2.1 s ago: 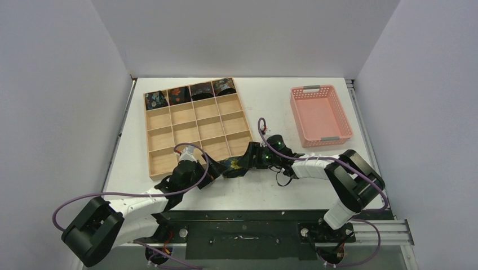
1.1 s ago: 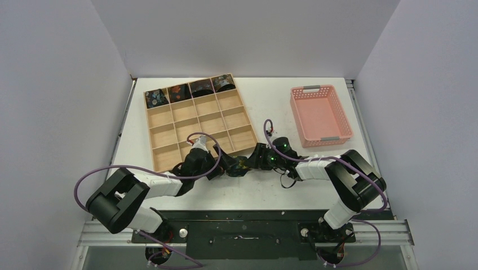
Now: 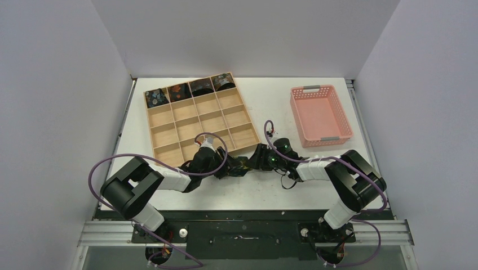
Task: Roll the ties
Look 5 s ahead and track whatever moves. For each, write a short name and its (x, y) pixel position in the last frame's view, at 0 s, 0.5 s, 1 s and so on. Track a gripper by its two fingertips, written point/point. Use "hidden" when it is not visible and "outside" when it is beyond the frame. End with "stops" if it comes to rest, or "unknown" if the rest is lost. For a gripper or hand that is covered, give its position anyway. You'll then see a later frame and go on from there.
dark floral rolled tie: (238, 166) (238, 165) (231, 158) (204, 136) (206, 139) (216, 140) (229, 139) (241, 120) (252, 115) (256, 117) (250, 120)
wooden compartment tray: (198, 121) (198, 121) (198, 121) (198, 121) (198, 122) (202, 128) (208, 137) stops
robot's left gripper: (234, 169)/(240, 164) (236, 169)/(240, 166) (224, 161)/(228, 159) (196, 139)/(201, 138) (198, 141)/(204, 140) (208, 142)/(214, 141) (225, 140)/(230, 139) (231, 118)/(236, 116) (253, 108)/(256, 106) (252, 119)/(256, 116) (246, 121)/(250, 118)
robot's right gripper: (246, 164)/(252, 164) (250, 164)/(258, 165) (256, 138)/(270, 140) (250, 132)/(262, 134) (254, 140)/(261, 140) (257, 153)/(261, 153) (262, 168)/(267, 168) (266, 165)/(279, 164) (274, 166)/(288, 166) stops

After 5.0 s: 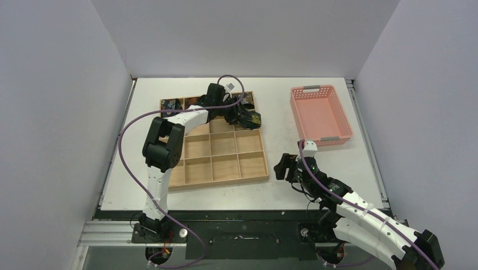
robot's left gripper: (246, 121)/(250, 118) (241, 124)/(246, 122) (242, 126)/(247, 124) (242, 125)/(248, 124) (242, 125)/(248, 123) (241, 125)/(247, 124) (237, 127)/(251, 126) (232, 126)/(249, 125) (227, 122)/(239, 120) (233, 120)/(240, 118) (236, 123)/(242, 121)

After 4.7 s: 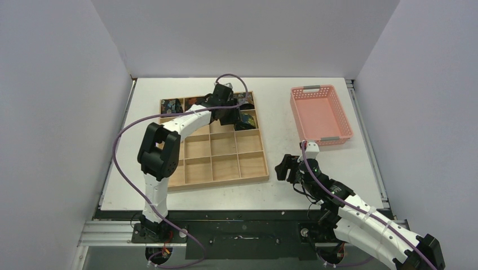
dark floral rolled tie: (245, 122) (245, 122) (245, 122) (246, 122) (246, 121) (246, 121) (246, 121) (246, 120) (245, 117) (243, 113) (242, 110)
wooden compartment tray: (210, 139) (210, 139) (210, 139) (210, 139) (210, 139) (210, 139) (210, 139) (210, 138) (209, 136) (208, 131) (206, 125)
robot's left gripper: (234, 122)/(241, 120) (238, 122)/(244, 120) (234, 122)/(246, 119) (242, 115)/(244, 114) (241, 121)/(244, 120) (235, 115)/(239, 114) (213, 132)/(225, 131) (182, 156)/(201, 152) (170, 162)/(190, 156) (165, 161)/(185, 155) (165, 162)/(185, 155)
robot's right gripper: (276, 167)/(290, 168) (277, 167)/(290, 168) (276, 168)/(290, 168) (277, 168)/(290, 168) (277, 169)/(291, 170) (277, 169)/(291, 169) (269, 172)/(285, 172) (264, 169)/(275, 169) (264, 163)/(266, 163) (263, 159)/(265, 160) (254, 156)/(257, 158)

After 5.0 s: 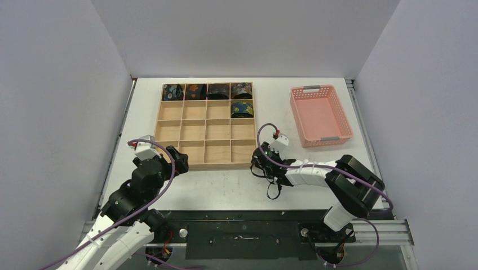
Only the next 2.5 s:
robot's left gripper: (165, 162)/(185, 155) (166, 163)/(187, 155) (174, 161)/(193, 151) (171, 156)/(193, 148) (165, 143)/(186, 136) (180, 143)/(201, 139)
robot's right gripper: (253, 156)/(256, 157) (258, 148)/(277, 151) (281, 145)/(299, 149) (292, 138)/(309, 146) (293, 134)/(313, 141) (290, 139)/(311, 144)

